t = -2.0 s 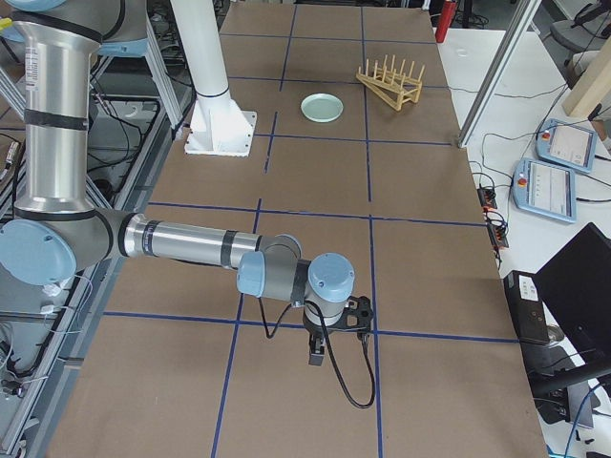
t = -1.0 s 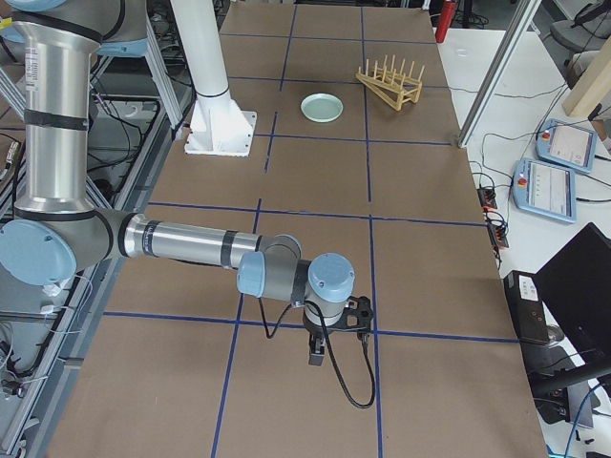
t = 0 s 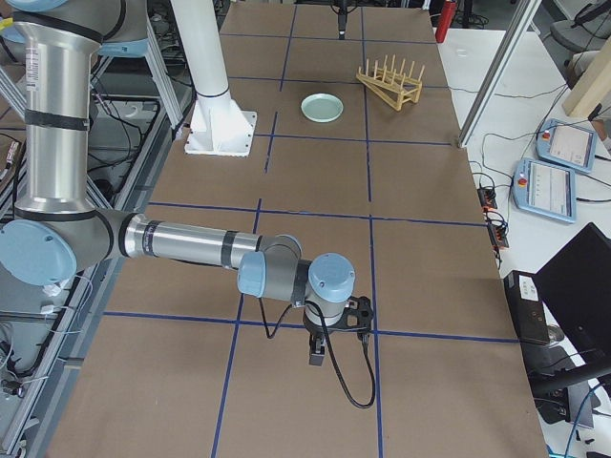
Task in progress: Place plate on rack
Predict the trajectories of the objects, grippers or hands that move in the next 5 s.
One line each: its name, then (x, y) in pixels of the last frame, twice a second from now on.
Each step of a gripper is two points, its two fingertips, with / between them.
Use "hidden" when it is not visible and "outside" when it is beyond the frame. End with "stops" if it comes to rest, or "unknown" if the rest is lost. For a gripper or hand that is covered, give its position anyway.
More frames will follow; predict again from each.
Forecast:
pale green plate: (322, 108) (322, 108) (322, 108) (322, 108) (321, 107) (319, 105) (317, 103) (330, 78) (352, 41) (370, 24) (382, 23)
robot's left gripper: (343, 37)/(341, 45) (331, 64)/(331, 75) (325, 96)/(328, 107) (317, 112)/(319, 124) (317, 118)/(319, 130) (318, 124)/(319, 127) (318, 120)/(318, 121) (331, 90)/(331, 91) (358, 48)/(358, 48) (373, 19)/(373, 19) (387, 9)/(387, 9)

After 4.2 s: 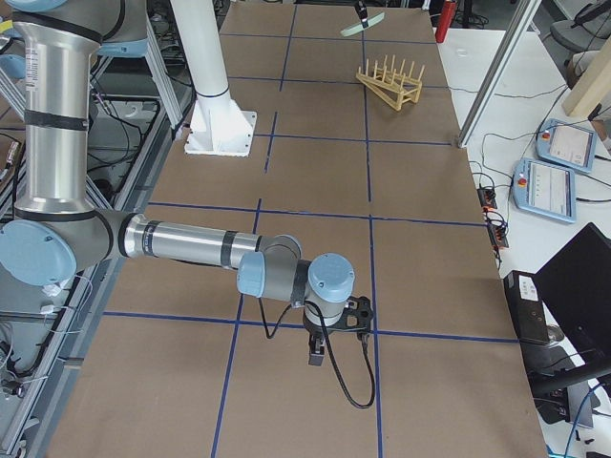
pale green plate: (363, 25) (375, 24) (388, 23) (400, 22) (406, 30) (412, 38) (415, 46) (411, 55) (409, 61) (409, 65) (409, 68)
robot's left gripper: (366, 32)/(366, 32) (379, 14)/(379, 14) (391, 9)/(391, 8) (403, 12)/(403, 11) (416, 17)/(416, 17) (421, 27)/(421, 26) (416, 37)/(417, 36) (414, 44)/(414, 43) (411, 53)/(411, 52) (409, 57)/(411, 53) (406, 57)/(411, 47)

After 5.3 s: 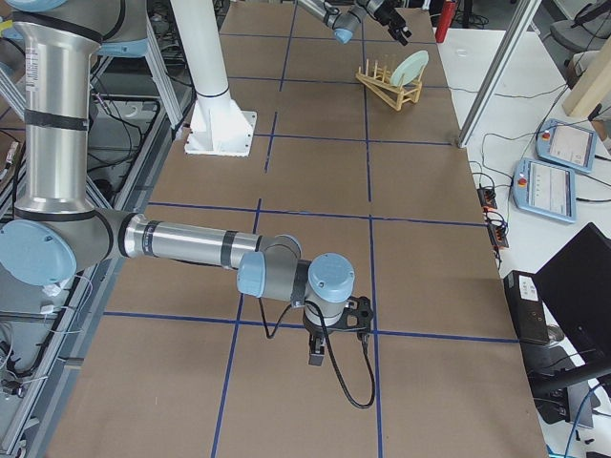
robot's left gripper: (406, 50)/(409, 42) (400, 21)/(400, 21) (395, 5)/(391, 13) outside/(379, 10) outside outside outside/(339, 0) stops

